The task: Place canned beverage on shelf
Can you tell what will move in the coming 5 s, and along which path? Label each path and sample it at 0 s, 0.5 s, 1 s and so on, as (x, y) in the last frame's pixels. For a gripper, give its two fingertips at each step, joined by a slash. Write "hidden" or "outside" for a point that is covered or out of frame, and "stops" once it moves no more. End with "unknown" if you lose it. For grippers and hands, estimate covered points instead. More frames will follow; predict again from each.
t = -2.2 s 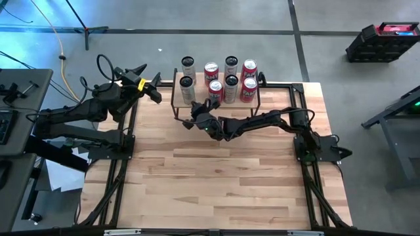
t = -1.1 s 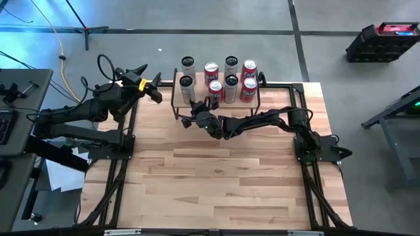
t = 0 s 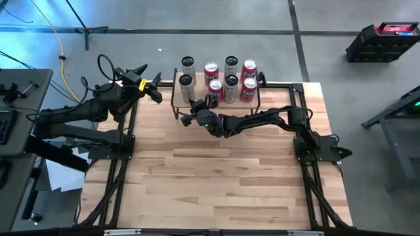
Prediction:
robot's left gripper: (147, 64)/(160, 72) (147, 64)/(160, 72) (147, 64)/(159, 72) (144, 64)/(156, 71) (153, 74)/(162, 82) (157, 68)/(167, 74) (159, 68)/(170, 75) (162, 70)/(172, 77) stops
robot's right gripper: (189, 100)/(189, 100) (188, 104)/(188, 104) (187, 107)/(187, 107) (206, 93)/(211, 88) (206, 92)/(216, 75) (210, 90)/(217, 74) (210, 93)/(218, 77) (211, 95)/(218, 78) (218, 92)/(228, 75) (231, 104)/(241, 87) (229, 106)/(238, 90)

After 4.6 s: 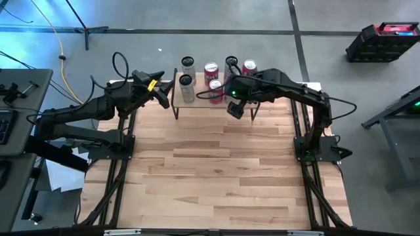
robot's right gripper: (231, 104)/(242, 87) (227, 106)/(237, 89) (230, 106)/(239, 89) (230, 103)/(239, 86) (230, 102)/(239, 85) (223, 113)/(229, 94) (217, 110)/(219, 92) (214, 103)/(211, 86) (217, 105)/(216, 86) (216, 104)/(215, 86) (211, 105)/(210, 86)

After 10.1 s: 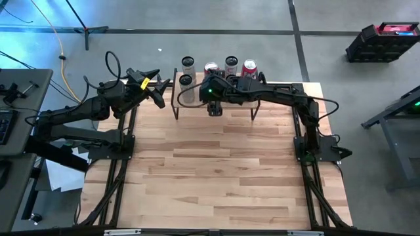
robot's left gripper: (159, 69)/(169, 78) (159, 69)/(169, 78) (159, 69)/(169, 78) (159, 69)/(169, 78) (159, 70)/(169, 78) (160, 70)/(169, 79) (167, 79)/(175, 89) (162, 60)/(172, 66) (163, 53)/(173, 57) (161, 49)/(170, 53) (156, 45)/(166, 49)
robot's right gripper: (207, 102)/(208, 83) (206, 99)/(208, 81) (210, 101)/(211, 83) (207, 102)/(210, 83) (208, 98)/(210, 79) (201, 86)/(209, 66) (204, 70)/(214, 52) (205, 61)/(213, 43) (205, 60)/(217, 44) (206, 77)/(215, 59) (224, 84)/(234, 65)

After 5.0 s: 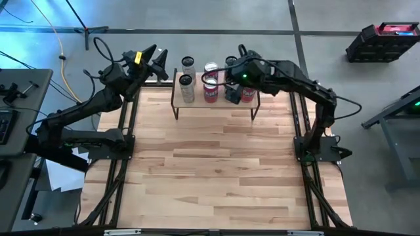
robot's left gripper: (156, 45)/(166, 49) (157, 45)/(167, 50) (161, 49)/(171, 53) (170, 60)/(178, 67) (168, 75)/(174, 83) (170, 97)/(173, 107) (165, 114)/(166, 119) (152, 111)/(152, 112) (145, 105)/(145, 106) (145, 112)/(145, 112) (144, 108)/(144, 108)
robot's right gripper: (224, 84)/(234, 65) (222, 93)/(231, 75) (234, 96)/(244, 79) (241, 101)/(246, 86) (236, 109)/(240, 93) (229, 120)/(231, 105) (243, 125)/(243, 125) (265, 112)/(265, 109) (263, 115)/(263, 113) (258, 110)/(258, 108) (257, 114)/(257, 111)

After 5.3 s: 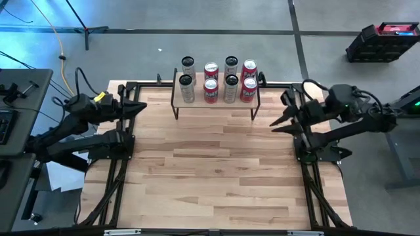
robot's left gripper: (148, 103)/(148, 104) (150, 104)/(150, 105) (150, 105)/(150, 105) (151, 105)/(151, 105) (151, 105)/(151, 105) (151, 105)/(151, 105) (153, 110)/(153, 110) (153, 112)/(153, 112) (163, 124)/(163, 124) (167, 135)/(167, 136) (167, 139)/(167, 139)
robot's right gripper: (270, 128)/(269, 125) (264, 112)/(264, 109) (273, 104)/(273, 101) (288, 101)/(288, 98) (278, 113)/(278, 112) (273, 121)/(273, 120) (268, 124)/(268, 123) (266, 127)/(266, 127) stops

